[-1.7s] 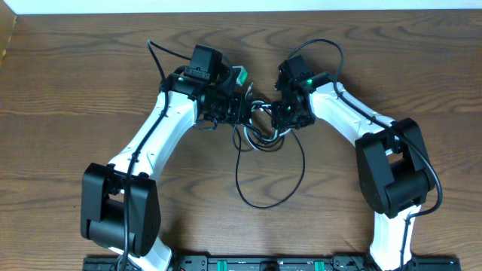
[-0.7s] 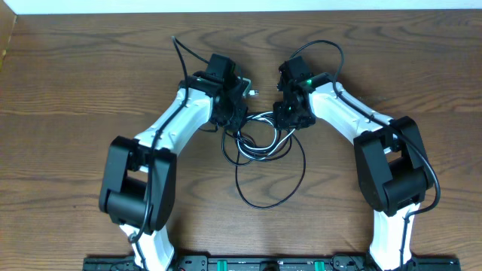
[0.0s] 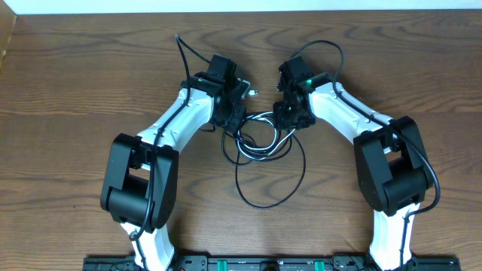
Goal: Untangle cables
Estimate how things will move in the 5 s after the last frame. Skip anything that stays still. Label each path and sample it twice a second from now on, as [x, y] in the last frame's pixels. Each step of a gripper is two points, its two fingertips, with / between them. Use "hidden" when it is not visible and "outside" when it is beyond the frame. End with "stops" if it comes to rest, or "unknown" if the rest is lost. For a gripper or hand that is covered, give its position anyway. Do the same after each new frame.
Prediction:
white cable: [258, 135] [258, 135] [258, 134] [256, 125] [256, 126] [254, 130] [250, 134] [243, 136] [243, 137] [240, 140] [253, 141]
long black cable: [266, 164] [266, 164] [265, 163] [252, 136] [244, 105] [247, 103] [247, 102] [245, 102] [245, 102] [260, 96] [269, 123]
second black cable: [253, 141] [253, 141] [253, 139] [250, 125] [252, 123] [250, 128] [246, 131] [242, 132] [243, 132] [234, 132] [252, 138]
robot's left gripper: [229, 120]/[239, 123] [231, 124]/[237, 126] [234, 118]/[235, 119] [229, 84]/[230, 84] [231, 63]/[232, 63] [245, 53]/[246, 53] [242, 51]/[244, 51] [241, 49]/[242, 49] [239, 49]/[241, 49] [206, 75]/[207, 75] [209, 87]/[210, 87]
robot's right gripper: [275, 125]/[288, 125] [275, 125]/[289, 125] [275, 125]/[289, 125] [269, 127]/[287, 126] [266, 115]/[286, 114] [267, 97]/[283, 88] [288, 85]/[303, 79] [269, 101]/[277, 91] [269, 91]/[269, 91] [317, 59]/[317, 59] [375, 35]/[375, 35]

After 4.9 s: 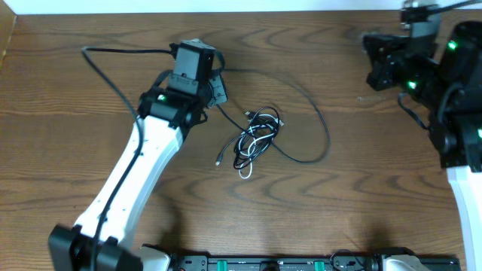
white cable: [255, 141] [248, 141] [239, 131] [225, 116] [219, 121] [211, 109] [216, 120] [233, 126] [250, 126] [261, 122] [261, 122]
long black cable: [271, 123] [261, 124] [251, 114] [242, 90] [237, 90] [231, 77] [233, 84] [243, 84] [257, 82] [274, 78] [288, 71]
second black cable: [254, 138] [247, 139] [239, 129] [228, 111] [225, 115] [218, 101] [222, 114] [237, 121] [251, 121] [259, 117] [259, 117]
robot's left gripper: [208, 85]/[210, 84] [210, 84]/[211, 84] [227, 57]/[229, 57] [213, 14]/[215, 13] [207, 8]/[208, 8] [207, 8]/[208, 8] [207, 10]/[209, 10] [208, 17]/[209, 17] [203, 52]/[205, 52] [209, 78]/[211, 78] [209, 78]/[211, 78]
robot's right gripper: [365, 39]/[365, 39] [372, 50]/[372, 50] [337, 77]/[344, 77] [300, 86]/[314, 84] [281, 82]/[296, 82] [256, 94]/[271, 101] [241, 91]/[257, 101] [260, 103]/[260, 103] [302, 79]/[302, 79] [327, 39]/[327, 39] [381, 33]/[381, 33]

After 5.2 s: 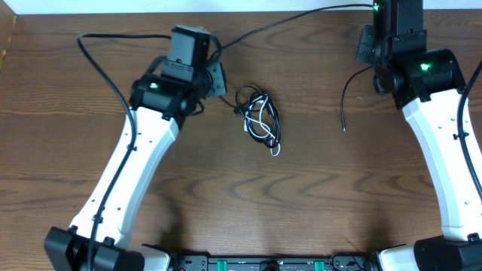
white cable: [261, 122] [258, 129] [268, 140] [271, 142] [271, 142] [271, 142] [271, 142] [271, 142] [270, 142] [263, 138] [238, 126]
long black cable: [294, 68] [306, 68] [322, 91] [342, 101] [351, 106] [352, 107] [351, 107] [351, 107] [350, 106] [346, 104] [334, 98]
second black cable: [259, 117] [258, 124] [270, 136] [273, 139] [273, 139] [273, 139] [273, 139] [273, 139] [272, 138] [263, 130] [238, 109]
robot's left gripper: [210, 74]/[212, 74] [252, 56]/[254, 56] [226, 82]/[241, 84] [217, 88]/[234, 89] [242, 96]/[258, 100] [259, 98]/[275, 102] [258, 99]/[273, 104] [262, 103]/[271, 106] [265, 107]/[268, 108] [247, 89]/[248, 90] [219, 56]/[221, 57]
robot's right gripper: [384, 36]/[384, 36] [399, 40]/[399, 40] [408, 48]/[408, 48] [442, 58]/[442, 58] [475, 80]/[475, 80] [463, 81]/[463, 81] [461, 80]/[461, 80] [461, 80]/[461, 80] [459, 80]/[459, 80] [451, 72]/[451, 72] [431, 77]/[431, 77]

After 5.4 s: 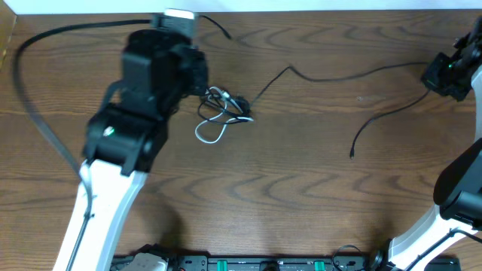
white cable: [219, 117] [201, 129] [203, 125] [205, 128] [205, 131] [201, 130] [201, 129] [206, 121] [211, 114] [240, 72] [294, 63]
long black cable: [325, 94] [301, 118] [300, 117] [294, 119] [289, 120] [286, 120] [287, 120] [291, 117] [295, 114] [301, 124] [321, 124]
second black cable: [218, 92] [205, 105] [211, 105] [199, 110] [189, 114] [184, 117] [185, 115] [189, 108] [193, 102] [237, 102] [269, 87]
robot's left gripper: [187, 47]/[189, 47] [186, 32]/[187, 32] outside [169, 17]/[170, 17] [129, 24]/[131, 23] [119, 31]/[121, 30] [120, 34]/[122, 33] [121, 35]/[122, 34] [123, 44]/[126, 42] [132, 65]/[145, 57] [169, 73]/[188, 69]
robot's right gripper: [429, 82]/[431, 83] [384, 65]/[401, 74] [358, 56]/[380, 57] [275, 94]/[295, 85] [227, 131]/[243, 119] [214, 148]/[227, 134] [201, 152]/[208, 136] [208, 146]/[212, 139] [225, 125]/[225, 125] [268, 55]/[268, 55] [304, 41]/[304, 41]

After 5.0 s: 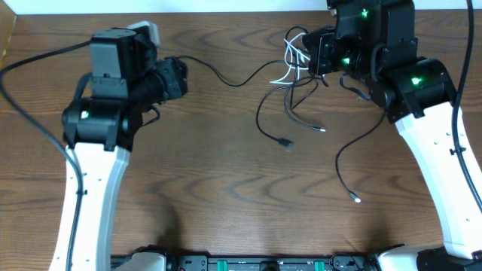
white cable: [294, 63] [295, 69] [296, 73] [297, 75] [297, 75] [296, 74] [287, 69] [264, 67] [245, 99] [237, 108] [235, 110]
long black cable: [321, 124] [320, 126] [320, 128] [320, 128] [320, 128] [320, 128] [320, 126] [314, 129] [305, 147] [302, 151] [302, 151]
second black cable: [269, 87] [270, 91] [270, 94] [267, 96] [267, 96] [268, 97] [267, 100] [258, 107] [250, 134] [247, 140] [247, 141]
robot's left gripper: [169, 73]/[188, 69] [229, 68]/[246, 68] [272, 59]/[288, 65] [283, 53]/[298, 61] [286, 48]/[299, 55] [297, 49]/[300, 51] [270, 55]/[271, 56] [257, 23]/[259, 24] [244, 14]/[246, 15] [239, 12]/[241, 12] [235, 11]/[237, 11]
robot's right gripper: [304, 41]/[304, 41] [305, 46]/[305, 46] [308, 48]/[308, 48] [307, 49]/[307, 49] [307, 51]/[307, 51] [306, 53]/[306, 53] [338, 51]/[347, 54] [314, 58]/[335, 60] [282, 76]/[295, 73] [269, 103]/[279, 102] [256, 120]/[264, 117]

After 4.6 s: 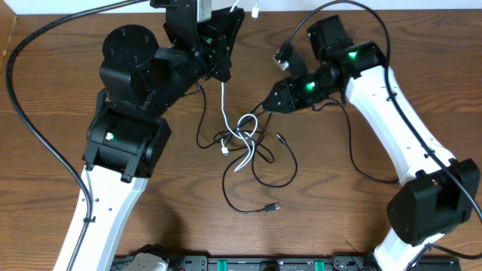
white cable: [236, 109] [235, 110] [231, 109] [255, 93] [283, 95] [304, 102] [327, 74] [355, 58] [392, 45] [432, 37] [428, 46]
long black cable: [302, 151] [302, 151] [302, 151] [317, 142] [327, 136] [327, 137] [333, 136] [344, 134] [343, 136] stops
second black cable: [247, 141] [247, 141] [247, 141] [268, 120] [282, 106] [285, 110] [298, 110] [312, 110] [315, 114] [315, 118] [315, 121]
robot's left gripper: [238, 11]/[239, 12] [235, 11]/[236, 11] [234, 16]/[236, 17] [221, 41]/[223, 41] [203, 55]/[237, 58] [237, 84]/[268, 94] [248, 88]/[277, 100] [245, 84]/[275, 96] stops
robot's right gripper: [264, 107]/[273, 106] [252, 123]/[260, 121] [246, 121]/[246, 121] [291, 82]/[291, 82] [313, 64]/[313, 64] [318, 57]/[318, 57] outside outside outside outside outside

